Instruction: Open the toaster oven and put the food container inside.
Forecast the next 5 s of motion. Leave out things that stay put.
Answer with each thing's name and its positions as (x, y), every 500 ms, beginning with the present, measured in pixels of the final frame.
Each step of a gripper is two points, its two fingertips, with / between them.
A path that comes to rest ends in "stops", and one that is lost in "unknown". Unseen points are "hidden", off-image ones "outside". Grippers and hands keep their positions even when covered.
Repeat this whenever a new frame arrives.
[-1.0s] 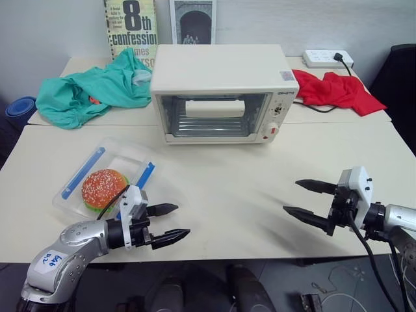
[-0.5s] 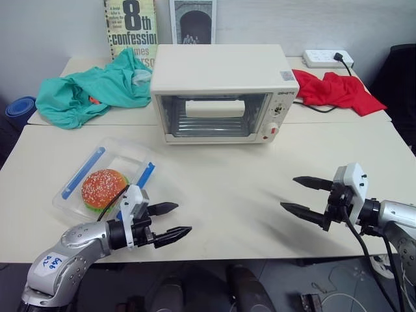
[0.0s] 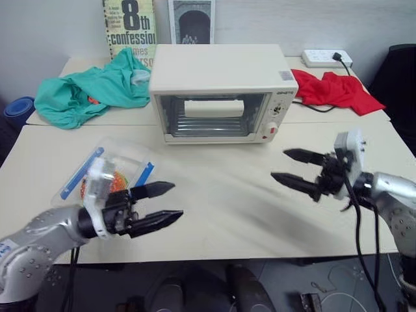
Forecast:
glass toaster oven door with white handle: (211, 116) (207, 115) (205, 126) (203, 138) (205, 148) (212, 159) (214, 165) stops
clear plastic food container with blue clips: (103, 181) (98, 185) (95, 185) (92, 186) (93, 185) (100, 182) (103, 180) (102, 180) (102, 180) (103, 181) (104, 178)
toy hamburger with sesame bun: (103, 191) (98, 195) (95, 196) (93, 196) (94, 195) (102, 191) (104, 190) (103, 190) (103, 190) (102, 190) (97, 186)
left gripper: (176, 185)/(184, 212) (131, 134)/(142, 164) (147, 126)/(154, 146) (163, 118)/(166, 129) (177, 127)/(178, 132) (187, 161)/(187, 163) (184, 168)/(186, 173) (129, 174)/(142, 189) (58, 227)/(83, 230) (79, 196)/(82, 200) (78, 194)/(80, 199)
right gripper: (283, 151)/(270, 174) (240, 116)/(225, 134) (235, 129)/(222, 149) (229, 142)/(219, 164) (234, 157)/(226, 182) (264, 180)/(255, 209) (267, 176)/(262, 209) (257, 170)/(262, 206) (238, 163)/(250, 198) (238, 168)/(249, 202) (240, 163)/(249, 198)

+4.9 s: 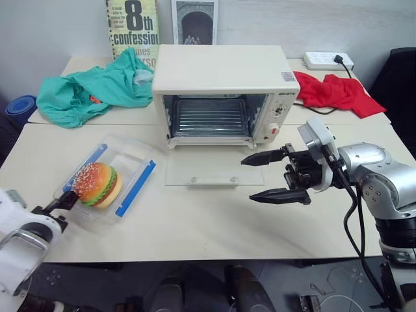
clear plastic food container with blue clips: (105, 178) (100, 177) (104, 174) (108, 173) (128, 167) (164, 160) (201, 152) (213, 148) (211, 144) (210, 125) (210, 110)
toy hamburger with sesame bun: (97, 185) (97, 190) (103, 188) (104, 183) (121, 175) (155, 164) (189, 154) (200, 149) (198, 145) (201, 126) (200, 107)
left gripper: (77, 192)/(79, 196) (81, 203)/(83, 207) (85, 200)/(87, 204) (80, 186)/(81, 189) (95, 167)/(97, 171) (133, 150)/(134, 154) (170, 134)/(170, 137) (180, 129)/(183, 135) (185, 154)/(187, 158) (199, 151)/(200, 153) (196, 125)/(197, 128)
right gripper: (240, 162)/(249, 198) (240, 167)/(248, 200) (241, 166)/(248, 200) (247, 161)/(251, 194) (256, 158)/(257, 191) (264, 158)/(262, 190) (273, 158)/(266, 190) (269, 166)/(265, 186) (241, 174)/(240, 180) (223, 152)/(223, 155) (228, 129)/(228, 131)

